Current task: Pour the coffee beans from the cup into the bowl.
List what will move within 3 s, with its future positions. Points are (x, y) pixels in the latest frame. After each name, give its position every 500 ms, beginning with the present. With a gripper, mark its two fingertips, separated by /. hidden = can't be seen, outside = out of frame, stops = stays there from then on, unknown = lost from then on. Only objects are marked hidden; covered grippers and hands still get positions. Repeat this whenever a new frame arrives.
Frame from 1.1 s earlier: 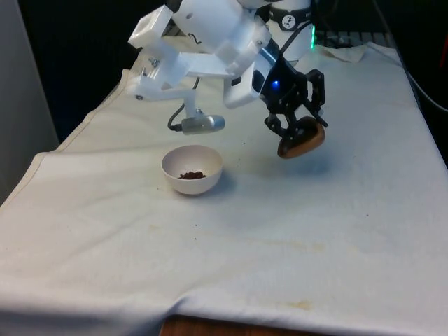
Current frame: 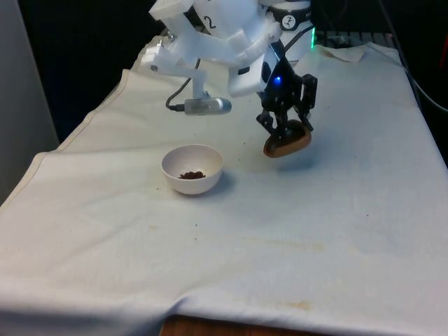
brown wooden cup: (288, 139) (282, 140) (278, 143) (278, 147) (279, 159) stops
robot gripper: (286, 136)/(292, 129) (281, 137)/(287, 131) (279, 139)/(285, 133) (282, 143)/(289, 137) (283, 149)/(301, 141) (274, 151)/(311, 130) (277, 129)/(314, 109)

